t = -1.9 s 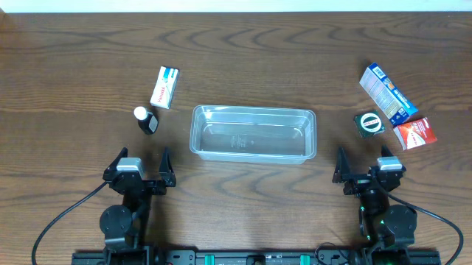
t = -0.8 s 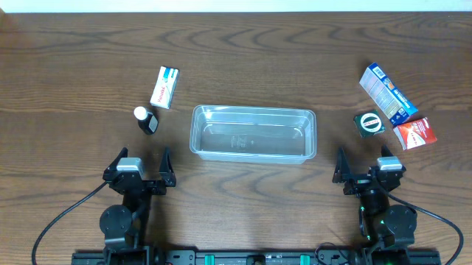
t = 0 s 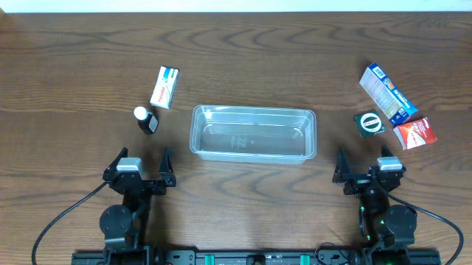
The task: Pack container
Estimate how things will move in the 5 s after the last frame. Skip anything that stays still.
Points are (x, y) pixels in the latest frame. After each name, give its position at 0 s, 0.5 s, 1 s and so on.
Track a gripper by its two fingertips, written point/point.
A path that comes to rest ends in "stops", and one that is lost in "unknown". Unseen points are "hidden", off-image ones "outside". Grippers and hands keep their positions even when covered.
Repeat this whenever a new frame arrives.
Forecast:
blue KoolFever box: (388, 93) (388, 93) (388, 93) (388, 93) (388, 93) (388, 93) (388, 93) (388, 93) (389, 89) (389, 83) (326, 63)
robot's right gripper: (341, 148)/(381, 147) (344, 142)/(385, 139) (341, 74)/(386, 62) (382, 60)/(423, 60) (378, 70)/(410, 70) (381, 81)/(407, 78) (384, 85)/(409, 82) (384, 93)/(406, 89) (390, 95)/(394, 94) (388, 82)/(389, 82) (328, 46)/(328, 46)

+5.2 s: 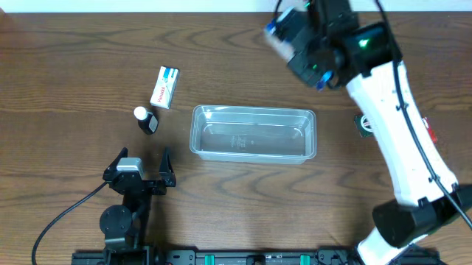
blue KoolFever box: (297, 56) (270, 96) (265, 111) (264, 119) (265, 120) (254, 119) (255, 119) (261, 124) (265, 128) (269, 130) (270, 131)
robot's right gripper: (301, 60)/(301, 60) (274, 99)/(274, 99) (266, 115)/(266, 115) (268, 123)/(268, 123) (267, 121)/(267, 121) (257, 122)/(257, 122) (260, 120)/(260, 120) (265, 127)/(265, 127) (271, 128)/(271, 128) (268, 130)/(269, 122) (269, 128)/(269, 127)

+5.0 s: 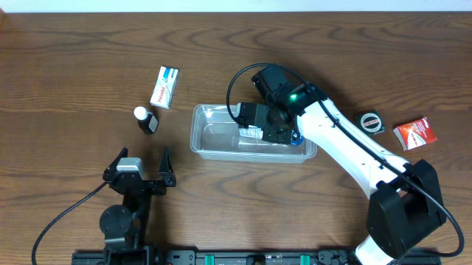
blue KoolFever box: (270, 131) (270, 141) stops
robot's right gripper: (269, 128)/(269, 127) (261, 145)/(263, 127) (248, 133)/(256, 111) (224, 139)/(238, 117) (245, 132)/(268, 118) (331, 104)/(371, 105) (394, 132)/(419, 155) (415, 124)/(436, 152) (410, 129)/(428, 153) (412, 119)/(431, 146) (408, 126)/(424, 148)

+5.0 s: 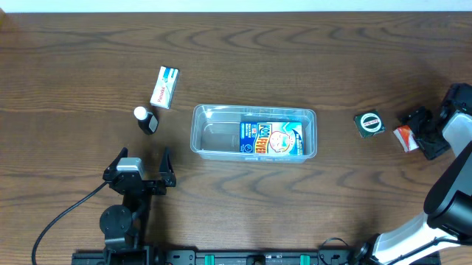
red medicine box: (414, 135) (412, 136) (405, 128) (372, 94) (301, 108) (282, 128) (282, 134) stops
robot's right gripper: (408, 125)/(425, 148) (405, 130)/(417, 146) (397, 118)/(409, 136) (360, 87)/(375, 99) (277, 108)/(298, 109) (274, 127)/(297, 129) (278, 130)/(304, 132) (351, 102)/(384, 116) (364, 94)/(398, 101) (353, 111)/(387, 109) (352, 119)/(384, 116)

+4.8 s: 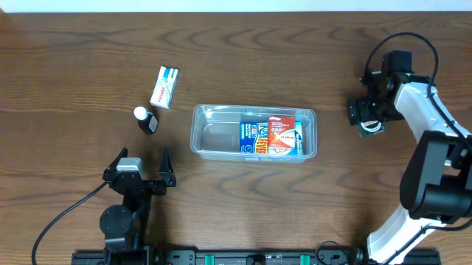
small dark green box with round white label: (369, 124) (369, 124) (371, 123) (372, 122) (372, 121) hidden hidden hidden (296, 138) stops
robot's right gripper: (350, 118)/(383, 115) (353, 125)/(384, 123) (352, 127)/(375, 127) (354, 133)/(375, 136) (362, 107)/(384, 112) (312, 101)/(335, 100) (276, 117)/(299, 117) (276, 127)/(299, 128) (275, 126)/(300, 127) (274, 126)/(299, 126) (271, 129)/(295, 129)

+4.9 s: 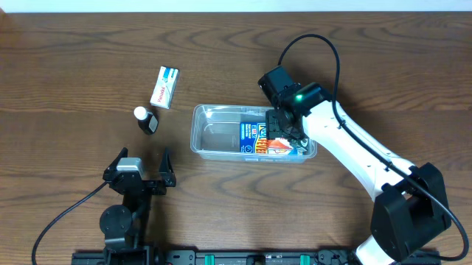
blue KoolFever box: (271, 138) (271, 138) (275, 139) (277, 140) (274, 139) (269, 138) (264, 136) (262, 136) (262, 136) (268, 137) (271, 137)
red medicine box: (280, 135) (280, 135) (283, 136) (285, 136) (281, 135) (276, 134) (270, 133) (268, 133) (268, 133) (273, 134) (278, 134)
small dark green box with round white label: (296, 138) (296, 138) (299, 139) (301, 140) (297, 139) (292, 138) (287, 136) (285, 136) (285, 136) (292, 137) (297, 137)
clear plastic container: (254, 133) (254, 133) (257, 134) (260, 135) (256, 134) (251, 132) (247, 131) (244, 132) (244, 132) (251, 133) (256, 133)
robot's right gripper: (273, 129)/(297, 129) (267, 130)/(290, 128) (267, 135)/(290, 134) (263, 135)/(286, 133) (261, 135)/(279, 134) (259, 138)/(272, 136) (245, 133)/(258, 132) (243, 135)/(256, 133) (257, 139)/(272, 137) (267, 139)/(282, 137) (277, 129)/(292, 126)

